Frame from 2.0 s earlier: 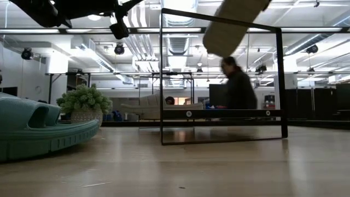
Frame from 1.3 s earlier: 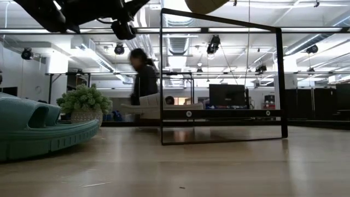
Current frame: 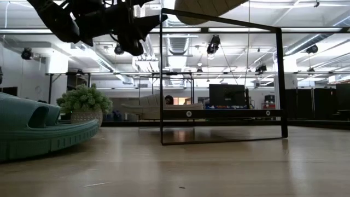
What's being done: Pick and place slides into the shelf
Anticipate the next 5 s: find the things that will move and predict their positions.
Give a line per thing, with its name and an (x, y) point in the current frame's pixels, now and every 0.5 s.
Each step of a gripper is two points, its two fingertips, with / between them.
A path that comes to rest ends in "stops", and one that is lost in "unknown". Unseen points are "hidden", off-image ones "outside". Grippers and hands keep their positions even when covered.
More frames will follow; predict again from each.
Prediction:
beige slide sandal: (213, 1) (201, 1) (200, 2) (196, 1) (194, 2) (192, 2) (193, 3) (193, 6) (191, 8) (184, 14) (179, 46)
robot's left gripper: (162, 16)/outside (167, 13)/outside (167, 16)/outside (167, 16)/outside (167, 11)/(166, 5) (167, 13)/(167, 11) (167, 15)/(167, 14) (168, 20)/(167, 18) (163, 23)/(162, 21) (145, 17)/(145, 16) (136, 47)/(136, 46)

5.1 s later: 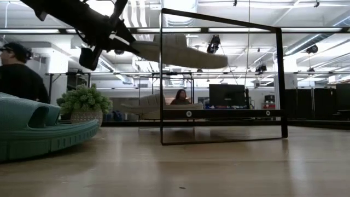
beige slide sandal: (178, 53) (176, 73) (174, 91) (171, 98) (173, 102) stops
robot's left gripper: (137, 49)/(138, 48) (140, 68)/(141, 67) (136, 79)/(136, 78) (131, 89)/(132, 88) (138, 99)/(139, 98) (136, 99)/(141, 87) (124, 96)/(132, 84) (126, 61)/(131, 50) outside outside outside
robot's right gripper: outside outside outside outside outside outside outside outside (215, 11)/(216, 13) (183, 39)/(183, 39) (173, 62)/(173, 62)

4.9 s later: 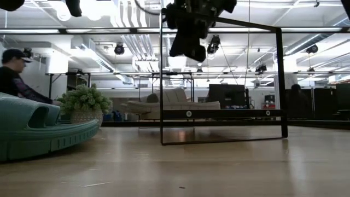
robot's left gripper: outside outside outside outside outside outside outside outside outside (84, 8)/(72, 2) (58, 31)/(51, 20)
robot's right gripper: (173, 55)/(173, 55) (175, 80)/(175, 80) (172, 100)/(172, 100) (164, 97)/(164, 97) (163, 96)/(163, 96) (159, 47)/(159, 47) outside outside outside outside outside

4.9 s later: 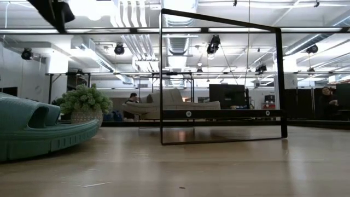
green slide sandal: (23, 121) (23, 121) (23, 121) (23, 121) (23, 121) (23, 121) (23, 121) (25, 121) (30, 120) (32, 113) (44, 86)
robot's left gripper: (62, 30)/(52, 20) (40, 35)/(49, 24) (22, 48)/(37, 36) (6, 42)/(25, 31) (7, 54)/(33, 45) outside/(13, 65) (1, 91)/(28, 84) (5, 101)/(31, 93) (21, 107)/(41, 99) (44, 93)/(44, 93) (59, 67)/(59, 67)
robot's right gripper: outside outside outside outside outside/(200, 2) (198, 1)/(202, 8) (198, 1)/(202, 8) outside/(201, 7) outside/(201, 7) outside/(201, 7) outside/(204, 3)

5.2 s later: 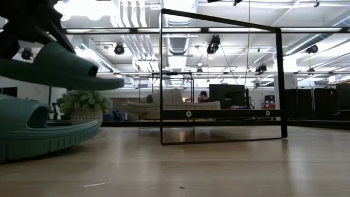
green slide sandal: (51, 71) (78, 31) (113, 28) (153, 47) (173, 68) (185, 83) (185, 88) (187, 93) (190, 97) stops
robot's left gripper: (71, 52)/(71, 52) (98, 15)/(98, 15) (129, 11)/(129, 11) (164, 30)/(164, 30) (189, 53)/(189, 53) (195, 67)/(195, 67) (195, 72)/(195, 72) (200, 79)/(200, 79) (199, 83)/(199, 83) (198, 84)/(200, 80) (197, 87)/(204, 75)
robot's right gripper: outside/(208, 1) outside outside outside stops

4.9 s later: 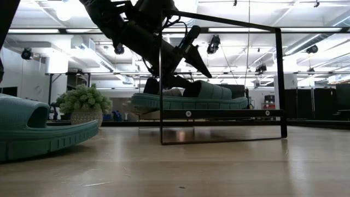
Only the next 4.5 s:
robot's left gripper: (197, 87)/(204, 75) (190, 86)/(198, 74) (178, 56)/(186, 44) (149, 22)/(156, 7) outside outside outside outside outside outside
robot's right gripper: outside outside outside outside outside outside outside outside (214, 2)/(220, 12) (214, 11)/(221, 20)

